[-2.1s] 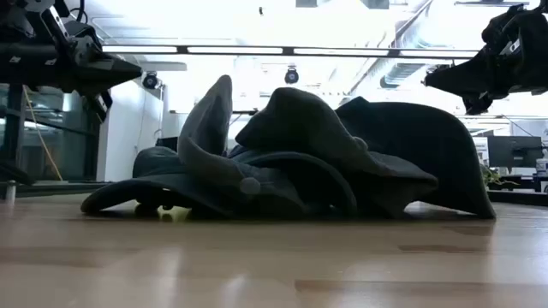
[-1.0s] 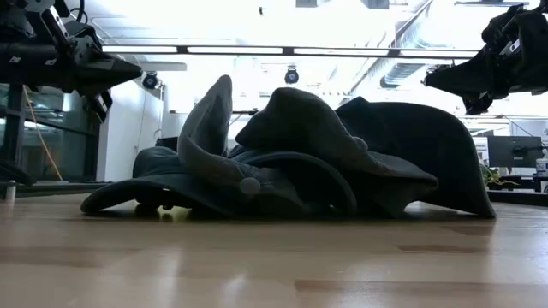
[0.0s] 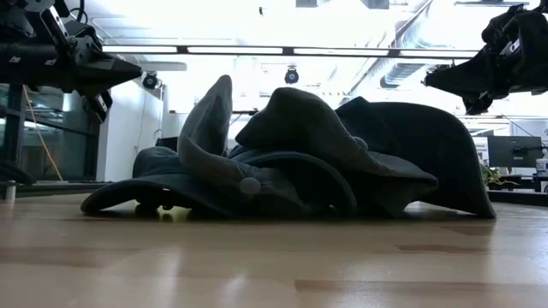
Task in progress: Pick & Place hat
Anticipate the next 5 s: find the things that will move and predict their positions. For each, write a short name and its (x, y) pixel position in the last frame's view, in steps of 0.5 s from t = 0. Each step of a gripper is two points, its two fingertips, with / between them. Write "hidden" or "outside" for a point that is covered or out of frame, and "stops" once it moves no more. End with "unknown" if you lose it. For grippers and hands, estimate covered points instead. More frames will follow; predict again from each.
robot's right gripper: (427, 82)/(427, 82) (427, 82)/(427, 82) (427, 82)/(427, 82) (427, 82)/(427, 82) (427, 82)/(427, 82) (425, 84)/(425, 84) (425, 76)/(425, 76) (431, 64)/(431, 65) (417, 93)/(421, 109) (396, 86)/(400, 121) (397, 133)/(400, 158)

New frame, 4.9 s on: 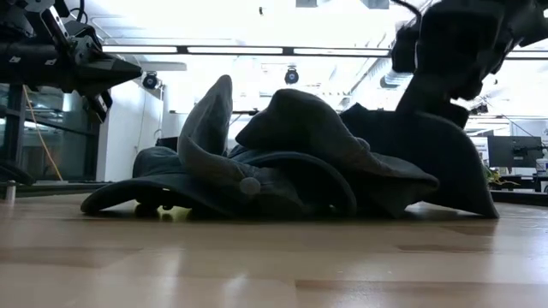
dark navy baseball cap: (412, 159) (416, 162) (427, 166) (439, 161) (420, 113) (361, 58) (354, 72) (348, 86) (342, 101) (342, 119) (341, 137)
robot's right gripper: (397, 123)/(398, 149) (393, 141)/(402, 166) (414, 154)/(418, 165) (430, 155)/(431, 156) (416, 83)/(416, 83) (373, 51)/(373, 51) (354, 86)/(354, 86) (345, 98)/(345, 98) (344, 98)/(344, 98) (345, 107)/(345, 107) (338, 136)/(338, 136)

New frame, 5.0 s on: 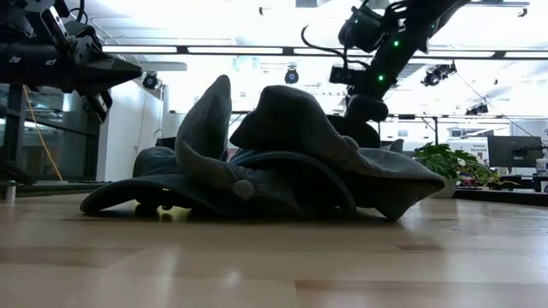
dark navy baseball cap: (341, 137) (345, 151) (349, 161) stops
gray baseball cap: (223, 159) (223, 159) (223, 159) (223, 159) (223, 159) (223, 159) (223, 159) (223, 159) (220, 159) (213, 157) (205, 156)
robot's right gripper: (338, 136)/(338, 136) (343, 146)/(343, 143) (354, 145)/(355, 138) (346, 117)/(347, 116) (351, 106)/(347, 116) (320, 126)/(317, 133) (315, 135)/(310, 143) (314, 145)/(306, 153) (312, 148)/(303, 158) (317, 147)/(310, 156) (317, 132)/(316, 133)

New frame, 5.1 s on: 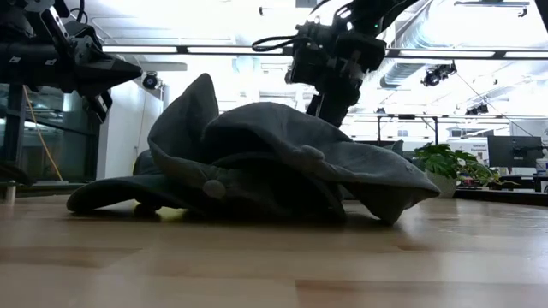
gray baseball cap: (322, 157) (316, 152) (318, 135) (310, 101) (293, 77) (258, 59) (238, 52) (240, 48) (244, 50) (247, 51) (249, 52)
robot's right gripper: (317, 130)/(317, 131) (323, 103)/(323, 103) (344, 64)/(344, 64) (347, 28)/(347, 28) (338, 15)/(338, 15) outside outside outside (300, 4)/(300, 4) (300, 6)/(300, 6) (301, 9)/(301, 9)

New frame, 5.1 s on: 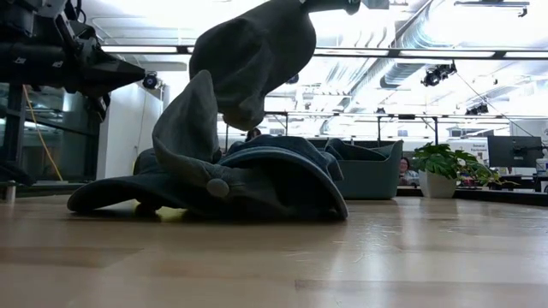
gray baseball cap: (250, 52) (245, 50) (235, 44) (235, 42) (236, 40) (238, 36) (240, 35) (233, 37) (204, 45) (204, 50) (208, 57)
robot's left gripper: (144, 79)/(144, 77) (148, 95)/(146, 63) (154, 92)/(154, 64) (167, 77)/(167, 51) (186, 64)/(188, 37) (206, 33)/(207, 1) (207, 22)/(208, 17) (207, 23)/(208, 23) (214, 6)/(214, 6) (216, 7)/(216, 7) (214, 48)/(214, 48)
robot's right gripper: (301, 9)/(301, 9) (299, 3)/(299, 3) outside outside outside outside outside outside outside outside outside/(368, 3)

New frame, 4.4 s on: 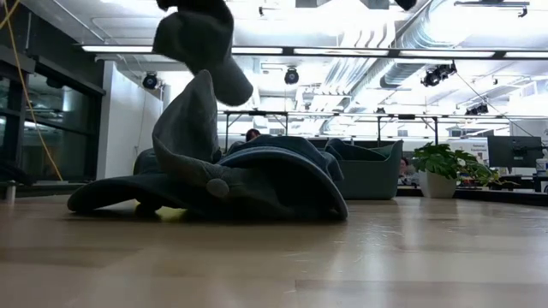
gray baseball cap: (203, 48) (207, 56) (211, 64) (215, 70) (217, 70) (218, 70) (220, 68) (225, 61) (239, 59) (252, 58) (265, 56)
robot's left gripper: (216, 4)/(216, 4) (213, 39)/(213, 39) (207, 47)/(207, 47) (210, 38)/(210, 38) (212, 36)/(212, 36) (213, 37)/(213, 37) (214, 35)/(214, 35) (214, 35)/(214, 36) (209, 23)/(211, 31) (176, 15)/(190, 8) (193, 35)/(207, 17)
robot's right gripper: outside outside/(368, 3) (350, 0)/(348, 13) (288, 24)/(289, 37) (258, 50)/(264, 65) (250, 59)/(255, 75) (250, 68)/(252, 75) (250, 70)/(250, 70) (254, 78)/(254, 78) (270, 77)/(270, 77) (290, 66)/(290, 66)

